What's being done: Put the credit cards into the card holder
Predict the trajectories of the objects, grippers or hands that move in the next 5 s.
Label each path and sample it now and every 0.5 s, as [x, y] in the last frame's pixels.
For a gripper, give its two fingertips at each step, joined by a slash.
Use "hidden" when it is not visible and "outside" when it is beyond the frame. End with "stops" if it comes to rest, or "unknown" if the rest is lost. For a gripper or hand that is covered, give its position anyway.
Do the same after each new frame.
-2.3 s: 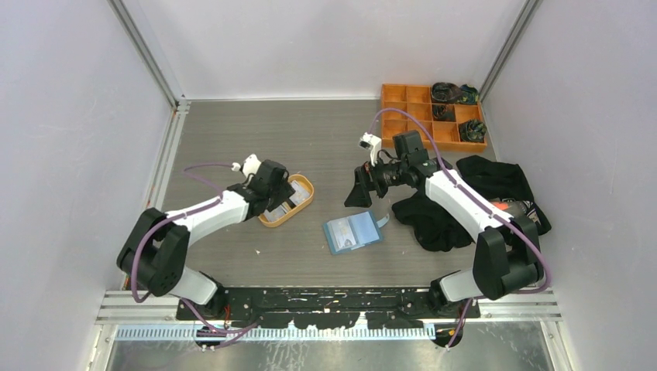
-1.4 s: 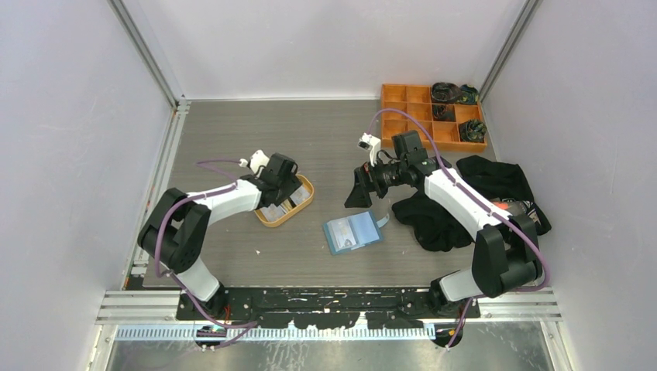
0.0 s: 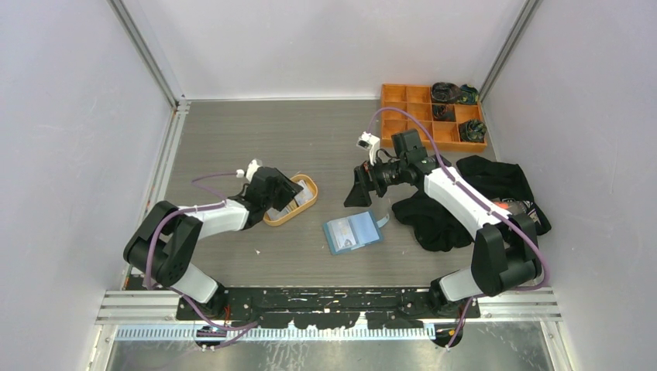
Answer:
orange oval tray: [291, 200] [294, 198] [298, 196] [306, 193] [312, 192] stops
white patterned credit card: [303, 193] [307, 191] [312, 190] [320, 188] [326, 188] [331, 188] stops
robot's left gripper: [293, 196]/[301, 187] [294, 191]/[302, 182] [299, 190]/[305, 184] [310, 186]/[313, 182] [318, 184]/[320, 181] [325, 181]/[327, 178] [331, 184]/[334, 181] [332, 187]/[335, 185] [336, 188]/[339, 186] [333, 191]/[337, 189] [331, 190]/[334, 188]

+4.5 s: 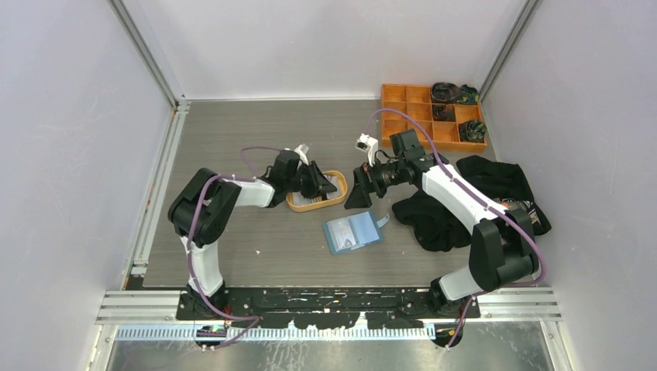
robot's left gripper: [332, 191]/[336, 189] [330, 190]/[334, 188] [326, 189]/[329, 187] [327, 187]/[329, 185] [333, 187]/[336, 185] [328, 187]/[330, 185] [326, 185]/[327, 183] [326, 183]/[326, 182] [321, 185]/[321, 185] [319, 185]/[319, 185] [315, 184]/[315, 184]
robot's right gripper: [346, 205]/[357, 193] [346, 206]/[357, 193] [346, 206]/[357, 194] [346, 206]/[357, 194] [346, 206]/[357, 194] [346, 206]/[357, 194] [346, 206]/[357, 194] [346, 206]/[357, 194] [346, 206]/[357, 194] [341, 207]/[350, 191] [327, 187]/[337, 173]

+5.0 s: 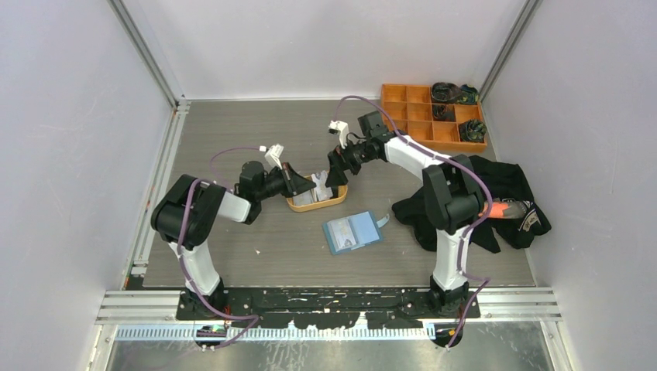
robot's right gripper: [326, 185]/[336, 171] [322, 182]/[329, 173] [322, 183]/[323, 182] [323, 183]/[324, 182] [327, 178]/[327, 178] [326, 178]/[326, 178] [325, 176]/[325, 176] [327, 177]/[327, 177] [329, 179]/[329, 178] [334, 180]/[335, 179] [327, 174]/[330, 172]

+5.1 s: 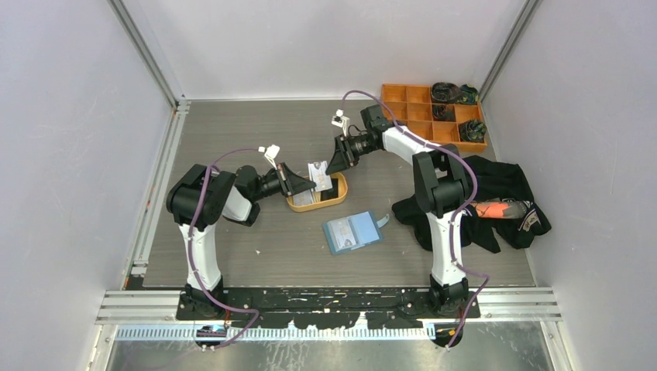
white patterned credit card: [320, 175] [320, 175] [322, 177] [325, 177] [330, 176] [339, 180] [349, 198] [351, 209] [344, 213] [340, 212] [347, 213]
card with black stripe: [318, 176] [318, 176] [319, 178] [319, 180] [320, 189] stops
robot's left gripper: [315, 183]/[315, 183] [315, 183]/[315, 183] [315, 183]/[315, 183] [313, 182]/[314, 182] [309, 182]/[310, 182] [299, 173]/[301, 173] [299, 178]/[313, 195] [324, 226]/[335, 241] [344, 220]/[347, 223] [341, 222]/[342, 222] [344, 225]/[344, 226]
robot's right gripper: [326, 173]/[328, 171] [325, 173]/[325, 173] [327, 175]/[327, 175] [331, 176]/[331, 176] [335, 175]/[335, 175] [341, 175]/[341, 175] [359, 197]/[359, 197] [356, 206]/[356, 206] [350, 211]/[350, 211] [350, 213]/[351, 206] [344, 209]/[344, 208]

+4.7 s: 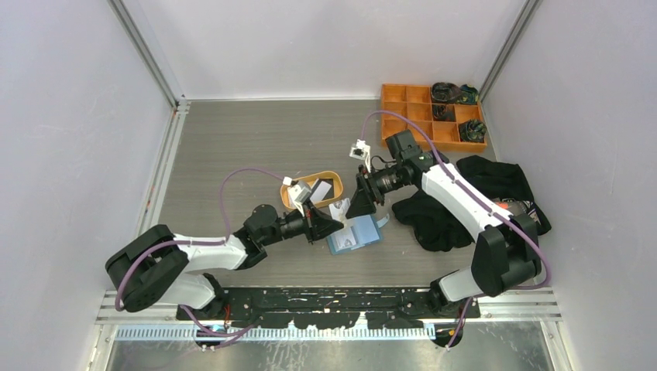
white patterned credit card: [341, 213] [352, 214] [361, 215] [366, 217] [366, 219] [364, 220] [361, 219] [358, 218] [357, 217] stops
robot's left gripper: [343, 223]/[343, 224] [338, 222]/[344, 230] [324, 228]/[334, 237] [326, 237]/[336, 236] [315, 221]/[335, 227] [328, 235]/[335, 236] [337, 233]/[341, 234] [333, 232]/[337, 232] [330, 233]/[336, 234] [326, 235]/[335, 236] [324, 236]/[334, 237]
robot's right gripper: [346, 215]/[348, 208] [347, 210]/[347, 210] [362, 207]/[362, 207] [367, 209]/[367, 209] [366, 210]/[366, 210] [364, 212]/[364, 212] [362, 211]/[362, 211] [359, 211]/[359, 211] [359, 210]/[359, 210] [358, 211]/[358, 211] [354, 211]/[354, 211]

